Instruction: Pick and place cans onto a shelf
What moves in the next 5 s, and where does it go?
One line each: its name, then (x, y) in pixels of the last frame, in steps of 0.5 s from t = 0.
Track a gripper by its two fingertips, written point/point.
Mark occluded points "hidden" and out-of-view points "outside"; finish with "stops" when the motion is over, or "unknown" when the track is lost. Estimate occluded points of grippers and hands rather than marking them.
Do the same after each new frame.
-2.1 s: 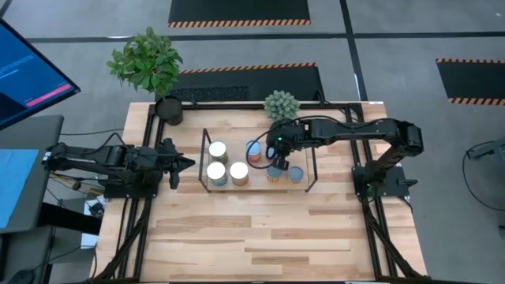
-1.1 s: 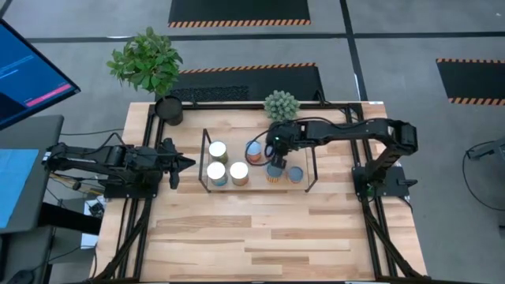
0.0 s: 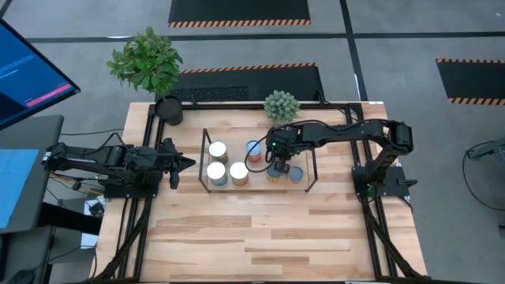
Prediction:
robot's right gripper: (277, 154)/(278, 152) (277, 151)/(278, 149) (269, 164)/(270, 161) (271, 176)/(271, 173) (271, 173)/(272, 170) (273, 174)/(273, 171) (272, 174)/(272, 171) (274, 174)/(274, 172) (276, 175)/(276, 173) stops

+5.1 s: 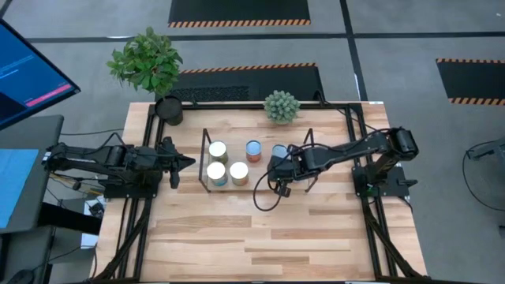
robot's right gripper: (278, 174)/(279, 171) (276, 167)/(277, 164) (249, 145)/(249, 143) (231, 134)/(232, 133) (235, 150)/(235, 149) (240, 149)/(240, 148) (246, 150)/(246, 148) (246, 152)/(246, 150) (242, 141)/(242, 139) (281, 136)/(281, 134) (312, 152)/(312, 150)

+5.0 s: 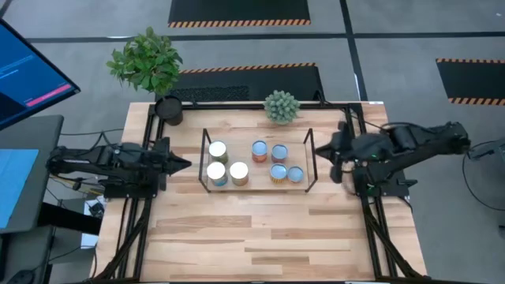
robot's left gripper: (192, 164)/(192, 164) (178, 162)/(178, 162) (185, 167)/(185, 168) (192, 169)/(192, 170) (193, 155)/(193, 156) (193, 164)/(193, 164) (197, 158)/(197, 158) stops
robot's right gripper: (312, 152)/(312, 150) (316, 164)/(316, 162) (320, 164)/(320, 162) (318, 161)/(318, 159) (318, 147)/(319, 146) (314, 150)/(315, 149) stops

